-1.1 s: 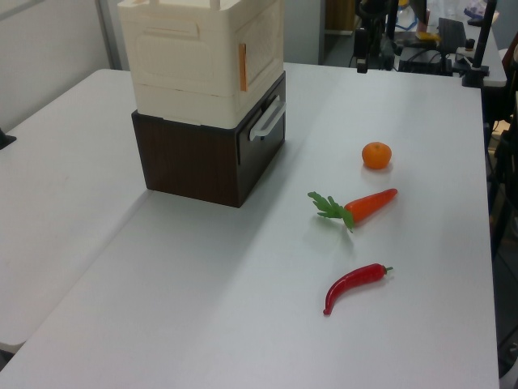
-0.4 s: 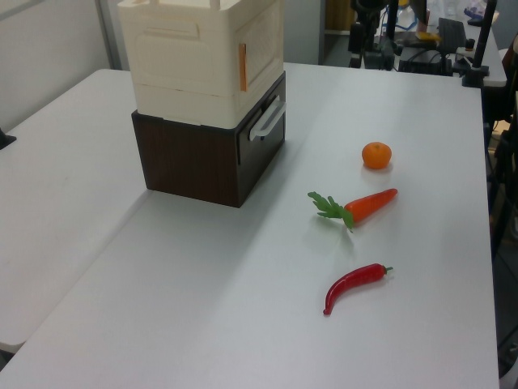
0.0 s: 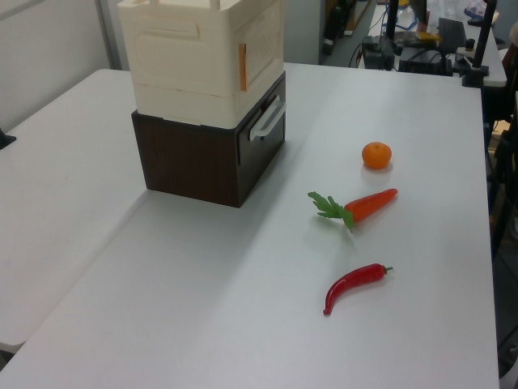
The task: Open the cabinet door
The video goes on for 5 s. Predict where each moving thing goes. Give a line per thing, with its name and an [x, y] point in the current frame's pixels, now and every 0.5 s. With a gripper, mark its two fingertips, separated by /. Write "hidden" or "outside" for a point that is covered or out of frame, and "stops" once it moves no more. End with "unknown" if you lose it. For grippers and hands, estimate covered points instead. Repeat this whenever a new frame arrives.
cream cabinet door with copper handle: [259, 49] [259, 49] [259, 49] [259, 49] [261, 49] [270, 49] [280, 49] [285, 49] [288, 49] [294, 49] [297, 48]
gripper: [336, 39]/[325, 54] [281, 46]/[266, 59] [257, 61]/[245, 75] [250, 64]/[245, 71] [248, 67]/[246, 70] [272, 67]/[269, 70] [300, 37]/[288, 53] [298, 4]/[284, 18] [288, 23]/[275, 38] [294, 24]/[282, 40] [299, 20]/[287, 36]

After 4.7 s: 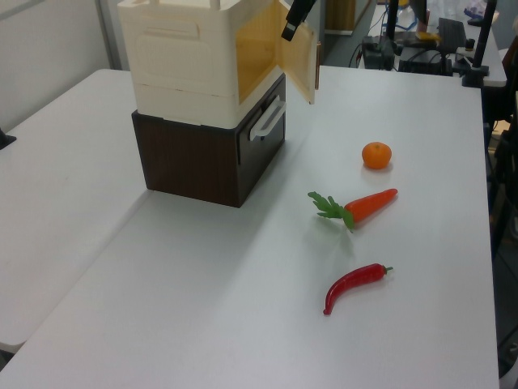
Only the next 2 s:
cream cabinet door with copper handle: [296, 49] [298, 48] [301, 47] [315, 42] [330, 36]
gripper: [298, 23]/[286, 39] [298, 15]/[286, 32] [293, 23]/[282, 40] [322, 35]/[312, 53] [336, 51]/[329, 70]

